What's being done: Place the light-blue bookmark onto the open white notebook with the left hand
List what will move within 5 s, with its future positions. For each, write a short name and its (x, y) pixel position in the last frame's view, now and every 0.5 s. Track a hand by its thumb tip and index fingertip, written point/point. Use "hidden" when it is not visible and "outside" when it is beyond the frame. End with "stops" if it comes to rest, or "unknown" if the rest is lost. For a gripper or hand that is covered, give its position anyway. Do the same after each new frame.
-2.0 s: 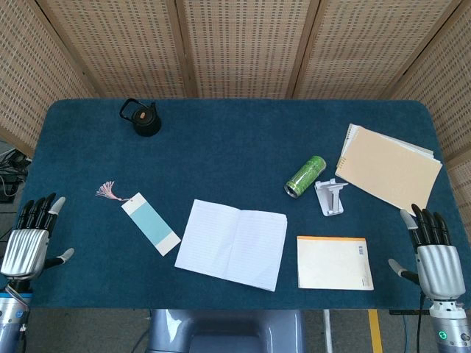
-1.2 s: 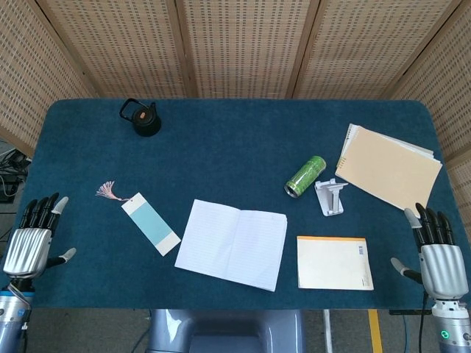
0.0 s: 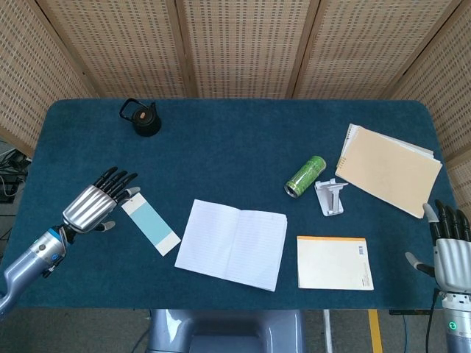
light-blue bookmark with pink tassel: (151, 224) (151, 224) (151, 224) (151, 224) (151, 224) (151, 224) (151, 224) (151, 224) (150, 225) (151, 225) (161, 217)
left robot hand: (114, 223)/(139, 189) (124, 231)/(145, 205) (131, 232)/(154, 207) (139, 234)/(162, 211) (140, 235)/(164, 212) (142, 235)/(165, 214) (143, 235)/(166, 215) (144, 235)/(165, 216) (144, 235)/(165, 217) (145, 234)/(166, 216) (157, 228)/(178, 212)
right robot hand: (406, 254)/(425, 204) (410, 253)/(427, 204) (411, 252)/(428, 204) (413, 252)/(432, 203) stops

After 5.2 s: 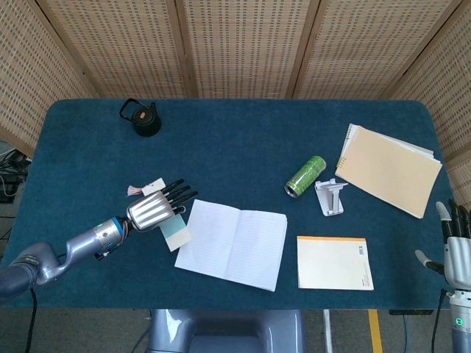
light-blue bookmark with pink tassel: (166, 214) (189, 213) (202, 225) (207, 234) (213, 237) (216, 236) (219, 237) (221, 239) stops
left robot hand: (162, 225)/(183, 210) (186, 224)/(206, 218) (198, 237)/(218, 235) (202, 245)/(221, 247) (208, 247)/(227, 252) (212, 247)/(230, 252) (215, 247)/(233, 252) (217, 245)/(241, 248) (213, 238)/(244, 236) (201, 236)/(229, 233) (197, 234)/(221, 231)
right robot hand: (416, 251)/(437, 202) (423, 250)/(447, 201) (426, 250)/(451, 202) (427, 249)/(453, 201) (428, 249)/(455, 201) (429, 249)/(456, 201) (428, 249)/(455, 201) (428, 249)/(454, 201) (425, 249)/(451, 201) stops

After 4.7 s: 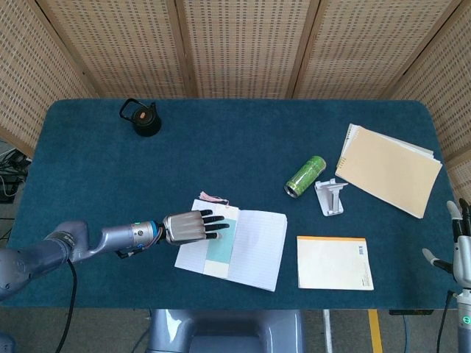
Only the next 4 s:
left robot hand: (197, 238)/(222, 236) (197, 232)/(220, 228) (200, 233)/(223, 229) (203, 234)/(226, 229) (203, 235)/(227, 231) (203, 234)/(228, 228) (202, 225)/(233, 211) (161, 223)/(182, 191) (101, 243)/(98, 196)
right robot hand: (423, 249)/(448, 201) (423, 249)/(448, 201) (425, 249)/(450, 201) (425, 249)/(450, 201) (425, 249)/(450, 201) (425, 249)/(450, 201) (423, 249)/(448, 201) (414, 251)/(436, 202) (403, 254)/(422, 204)

